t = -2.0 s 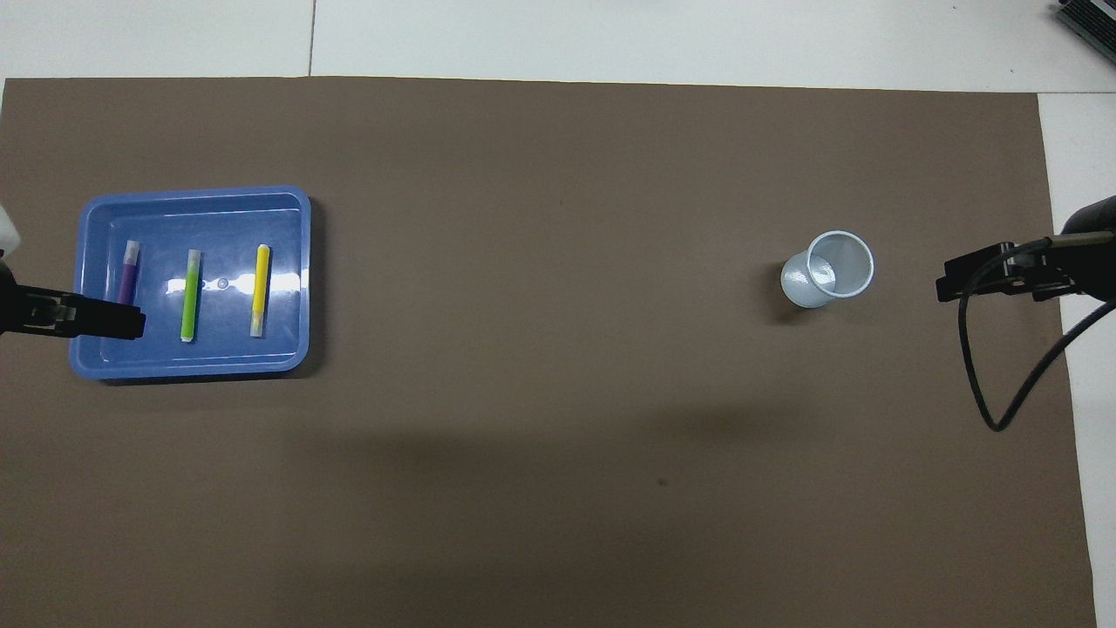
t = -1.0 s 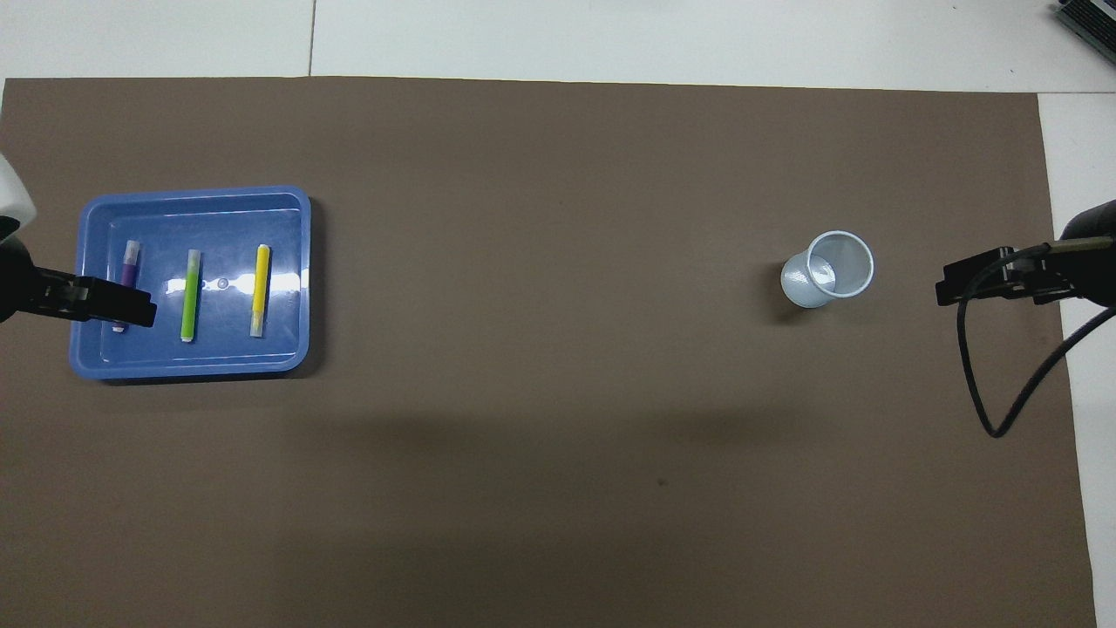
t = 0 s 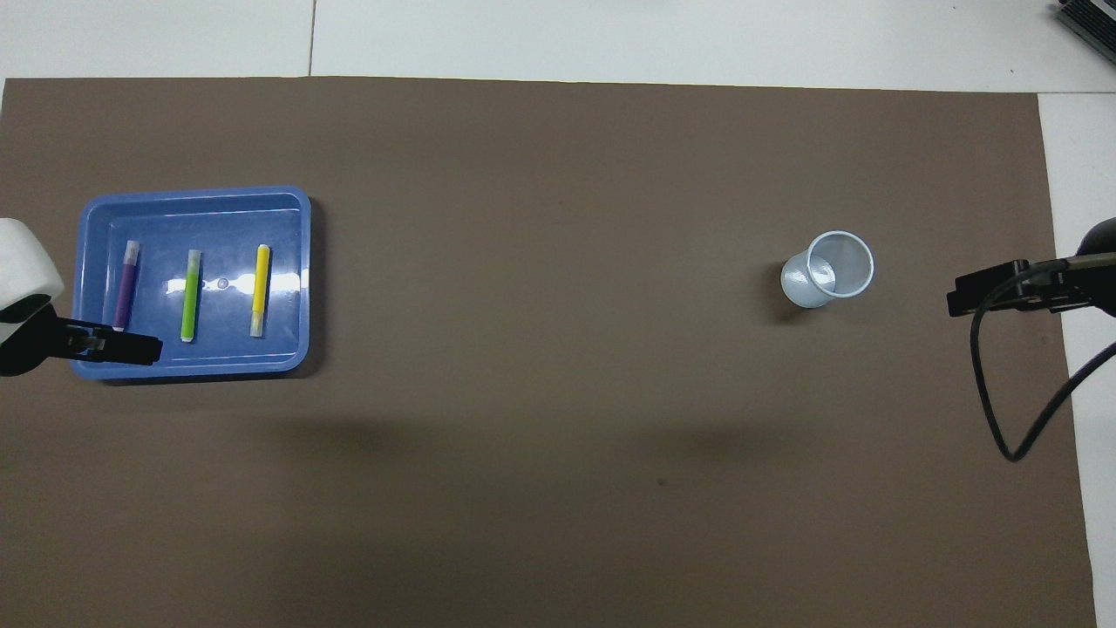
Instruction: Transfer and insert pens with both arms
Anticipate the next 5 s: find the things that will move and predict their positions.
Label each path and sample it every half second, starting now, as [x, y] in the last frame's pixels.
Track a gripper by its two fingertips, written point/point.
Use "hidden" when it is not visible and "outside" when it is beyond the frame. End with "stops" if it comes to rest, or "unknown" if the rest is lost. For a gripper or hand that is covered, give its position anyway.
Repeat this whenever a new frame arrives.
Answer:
yellow pen: [260, 290] [260, 290] [260, 290] [260, 290] [260, 290] [260, 290] [260, 288] [250, 270] [253, 261] [288, 256] [361, 251]
robot's left gripper: [176, 332]/[102, 320] [204, 310]/[141, 299] [235, 309]/[185, 301] [267, 308]/[224, 302] [268, 298]/[237, 294] [269, 299]/[243, 296] [263, 298]/[253, 297] [253, 280]/[242, 278] [255, 270]/[244, 267] [305, 263]/[297, 258] [368, 258]/[360, 251]
robot's right gripper: [1046, 302]/[953, 311] [1016, 319]/[925, 329] [1011, 320]/[923, 337] [983, 326]/[898, 346] [985, 327]/[899, 347] [976, 329]/[892, 348] [963, 325]/[881, 344] [925, 314]/[848, 325] [824, 312]/[756, 305] [735, 299]/[670, 287] [660, 287]/[599, 267]

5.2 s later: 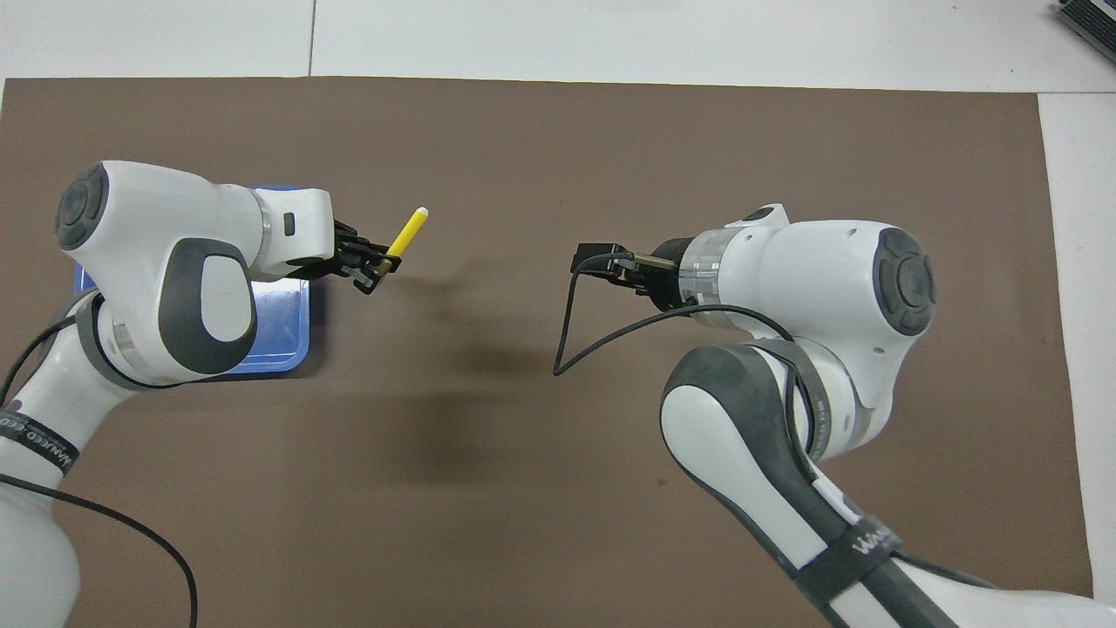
yellow pen: [396, 249] [435, 255] [506, 285] [532, 298] [549, 302] [559, 304] stops
robot's left gripper: [394, 260]/[387, 253] [459, 273]/[452, 266] [516, 302]/[509, 295] [543, 315]/[536, 308] [556, 319]/[548, 312] stops
robot's right gripper: [637, 285]/[578, 264] [598, 280]/[540, 259] [583, 268]/[532, 249] [571, 266]/[531, 253] [575, 261]/[541, 251] [587, 272]/[555, 262] [597, 274]/[565, 265] [592, 279]/[566, 271] stops

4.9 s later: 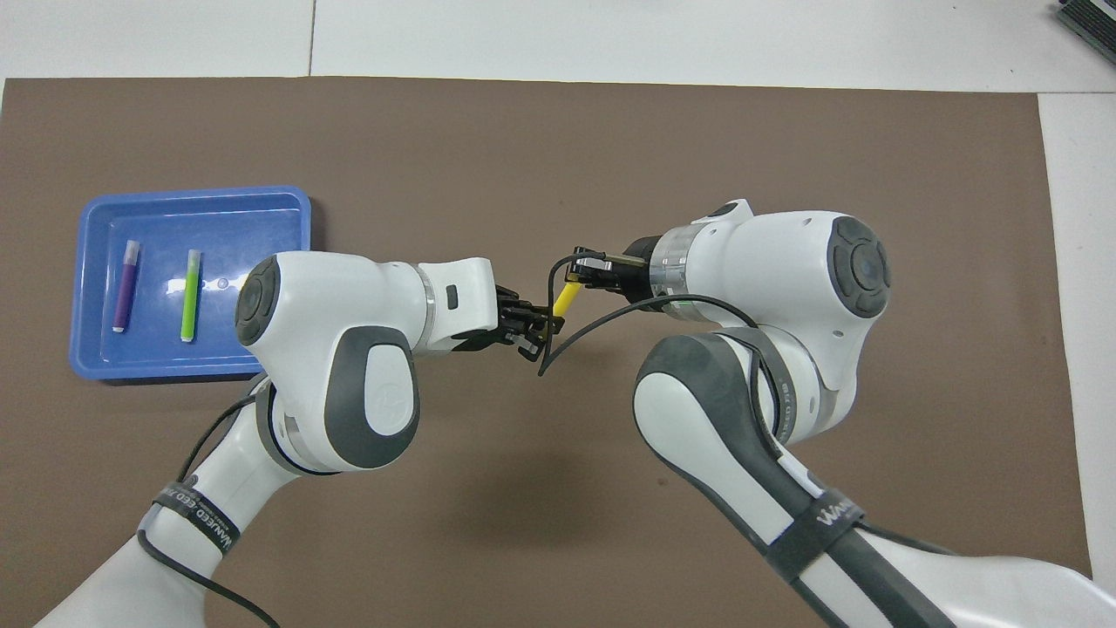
yellow pen: [561, 304] [563, 304] [567, 304] [580, 299] [678, 298] [841, 277] [873, 246] [860, 220] [852, 223] [838, 235] [832, 243]
robot's left gripper: [558, 321]/[550, 314] [561, 321]/[552, 315] [566, 325]/[544, 309] [570, 329]/[521, 295] [497, 307]/[450, 279] [441, 301]/[382, 282] [378, 294]/[311, 275] [382, 297]/[315, 277] [385, 298]/[318, 278] [353, 286]/[285, 269] [287, 269]/[220, 253]
robot's right gripper: [585, 278]/[571, 274] [583, 276]/[571, 273] [586, 276]/[574, 272] [599, 267]/[588, 264] [721, 260]/[707, 258] [877, 238]/[862, 240] [885, 191]/[870, 194] [872, 174]/[858, 178] [860, 180]/[847, 183] [846, 193]/[833, 196] [841, 200]/[828, 203]

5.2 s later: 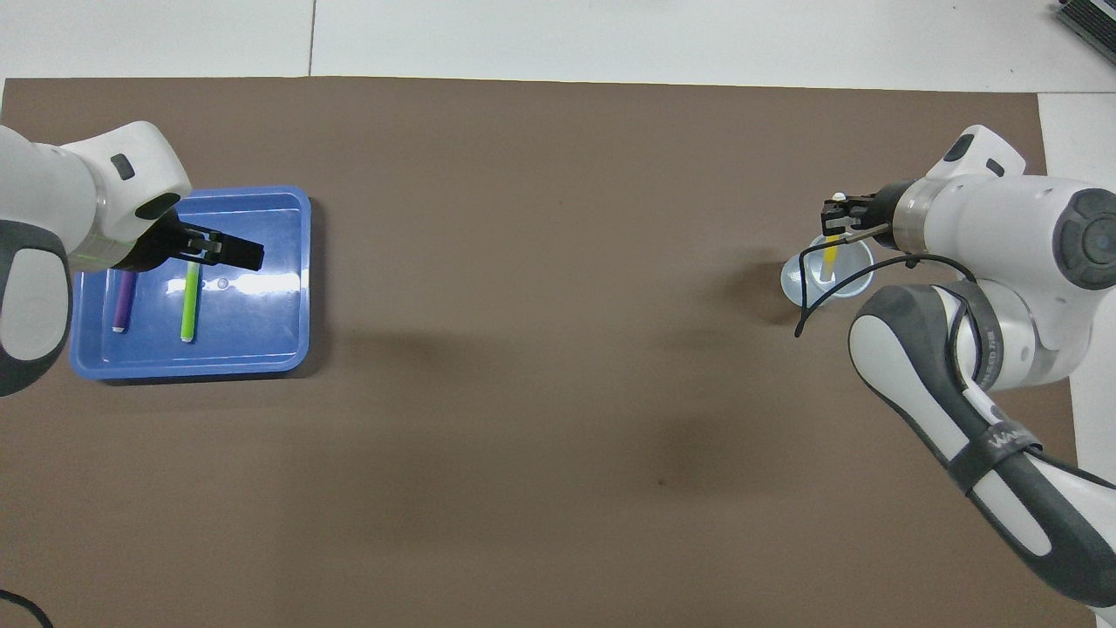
green pen: [190, 295] [190, 295] [190, 295] [190, 295] [190, 295] [190, 295] [190, 295] [188, 295] [184, 294] [185, 290] [232, 285]
robot's left gripper: [255, 257]/[184, 242] [221, 253]/[156, 246] [217, 251]/[152, 246] [191, 229]/[131, 229] [189, 240]/[132, 238] [203, 269]/[153, 268] [202, 278]/[161, 277] [199, 282]/[174, 281] [190, 281]/[179, 281] [188, 270]/[177, 270] [247, 268]/[236, 272]
robot's right gripper: [842, 204]/[829, 207] [842, 211]/[826, 214] [878, 208]/[818, 222] [920, 244]/[845, 258] [943, 306]/[861, 320] [947, 315]/[862, 325] stops

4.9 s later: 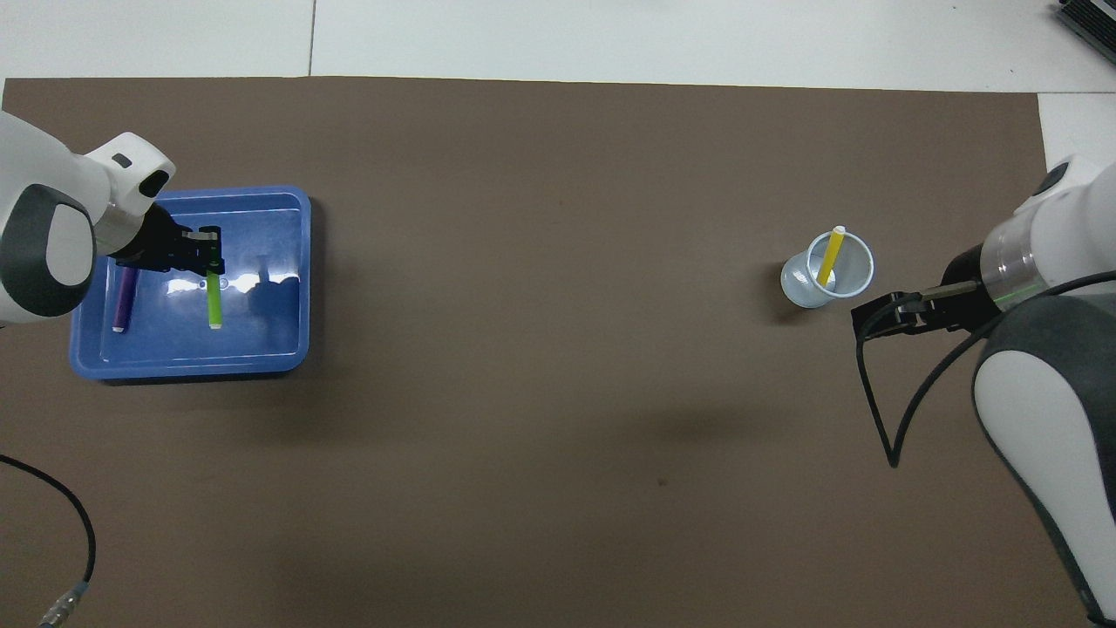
green pen: [213, 281] [314, 297] [435, 302] [564, 298] [622, 295] [634, 295] [640, 296] stops
robot's left gripper: [233, 267]/[222, 270] [329, 282]/[319, 289] [444, 293]/[437, 304] [554, 286]/[551, 299] [611, 285]/[612, 298] [620, 290]/[621, 303] stops
robot's right gripper: [945, 322]/[861, 331] [945, 320]/[861, 329] [879, 313]/[805, 317] [737, 292]/[668, 268] [719, 301]/[651, 289] [724, 302]/[659, 302] [737, 287]/[678, 289] [704, 277]/[658, 275] [681, 283]/[647, 283] [678, 291]/[647, 291] [674, 294]/[650, 295]

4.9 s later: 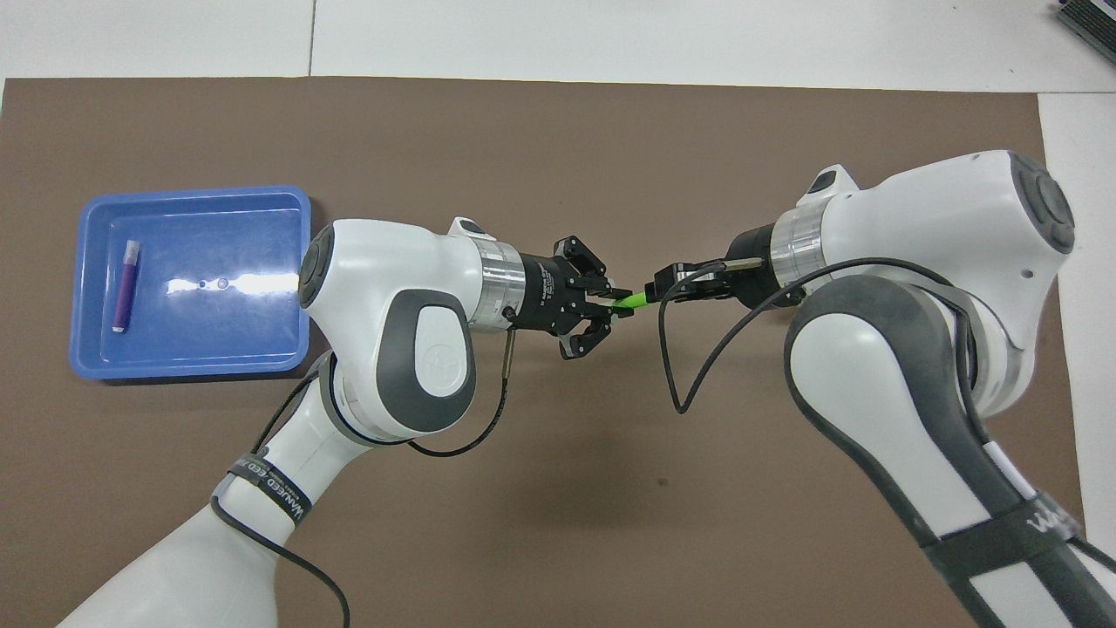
green pen: [643, 298] [643, 298] [644, 298] [647, 298] [655, 296] [677, 293] [774, 286] [884, 277] [895, 268] [888, 261] [869, 261]
robot's left gripper: [626, 294]/[627, 307] [626, 294]/[627, 307] [627, 295]/[628, 308] [626, 288]/[628, 313] [620, 257]/[625, 332] [629, 266]/[620, 343] [581, 307]/[535, 361] [486, 293]/[424, 323] [381, 266]/[315, 276] [276, 234]/[210, 234] [208, 220]/[146, 219]
robot's right gripper: [674, 293]/[649, 293] [672, 295]/[652, 295] [665, 296]/[651, 296] [666, 295]/[652, 296] [672, 291]/[661, 291] [748, 285]/[735, 285] [887, 278]/[872, 279] [918, 268]/[905, 270] [913, 260]/[899, 263] [908, 253]/[894, 256] [885, 255]/[872, 258]

